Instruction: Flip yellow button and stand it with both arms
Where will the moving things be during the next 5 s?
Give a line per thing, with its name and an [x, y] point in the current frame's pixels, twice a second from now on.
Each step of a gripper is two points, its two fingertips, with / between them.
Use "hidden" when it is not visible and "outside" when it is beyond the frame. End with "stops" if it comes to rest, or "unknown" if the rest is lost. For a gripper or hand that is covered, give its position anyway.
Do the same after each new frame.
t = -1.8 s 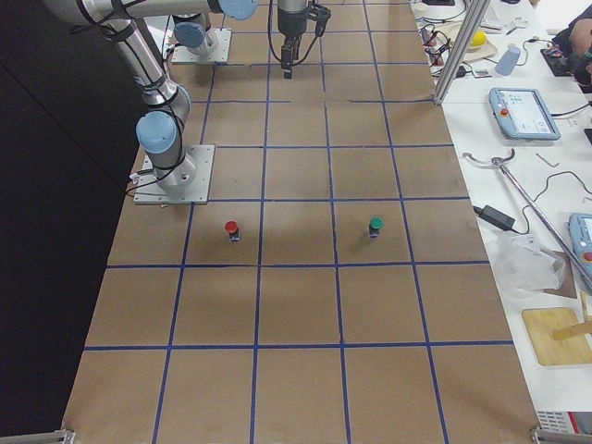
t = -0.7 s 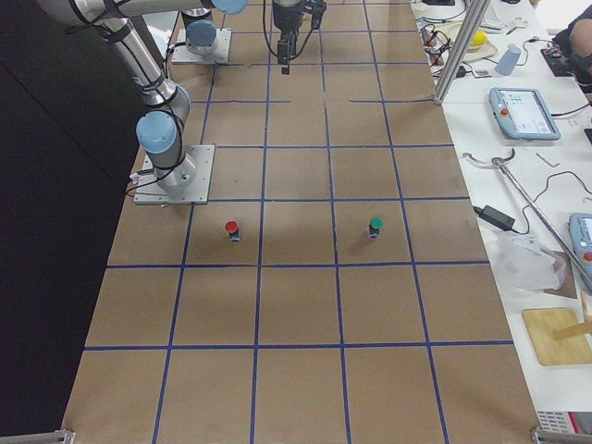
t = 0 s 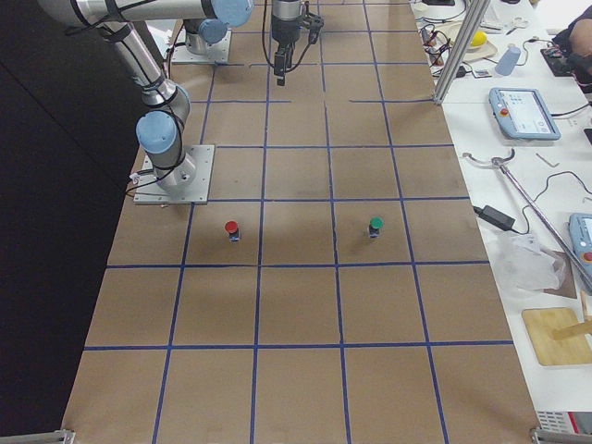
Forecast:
robot's left gripper: outside/[302, 0] outside/[299, 6] [309, 3]/[299, 8] [308, 5]/[300, 11] [307, 6]/[299, 12] [306, 7]/[300, 12] [306, 8]/[302, 11] [308, 6]/[304, 8] [306, 9]/[304, 9] [306, 19]/[306, 14] [309, 20]/[309, 11]
robot's right gripper: [289, 68]/[281, 84] [283, 72]/[276, 89] [287, 73]/[280, 90] [287, 73]/[280, 90] [287, 74]/[280, 91] [288, 74]/[280, 91] [297, 70]/[290, 88] [298, 70]/[291, 88] [299, 71]/[293, 89] [303, 67]/[296, 86] [315, 39]/[300, 61]

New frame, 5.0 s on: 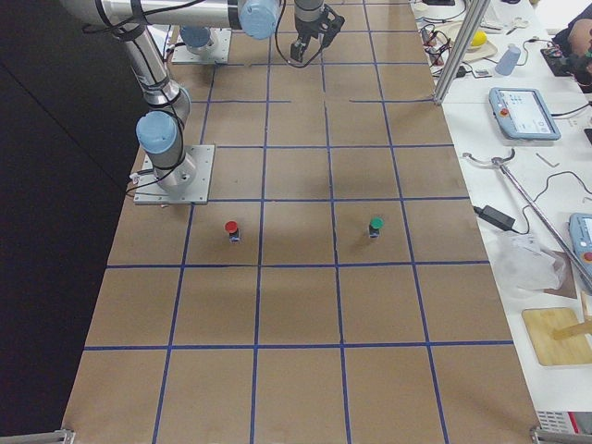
robot's left gripper: [309, 21]/[309, 12] [309, 11]/outside [309, 10]/outside [309, 10]/outside [309, 10]/outside [309, 10]/outside [309, 10]/outside [308, 10]/outside [308, 16]/outside [313, 11]/outside [315, 12]/outside
robot's right gripper: [315, 40]/[300, 61] [318, 25]/[297, 43] [315, 13]/[292, 29] [319, 7]/[297, 25] [319, 12]/[296, 28] [319, 7]/[296, 22] [316, 9]/[298, 20] [312, 11]/[302, 18] [315, 15]/[305, 22] [323, 46]/[313, 54] [315, 91]/[308, 101]

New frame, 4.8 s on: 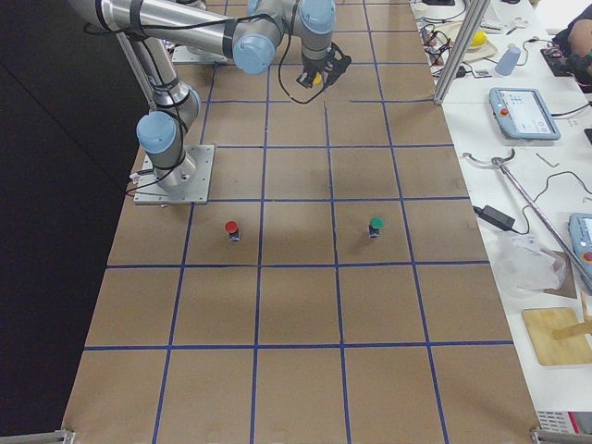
yellow push button: [315, 80] [311, 124] [308, 169] [307, 194] [307, 210] [308, 221] stops
robot's left gripper: [314, 10]/outside [315, 17]/[321, 1] [318, 14]/[322, 13] outside outside stops
robot's right gripper: [318, 77]/[310, 86] [311, 122]/[309, 133] [312, 163]/[315, 174] [309, 191]/[318, 199] [309, 206]/[320, 210] [308, 213]/[319, 215] [306, 214]/[317, 217] [298, 212]/[323, 219] [301, 205]/[323, 220] [312, 178]/[329, 197] [323, 135]/[331, 158]

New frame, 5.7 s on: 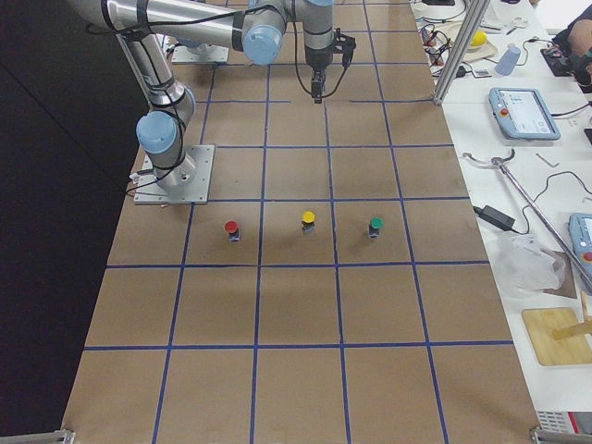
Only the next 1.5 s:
robot's right gripper: [323, 83]/[319, 103] [312, 67]/[307, 86] stops

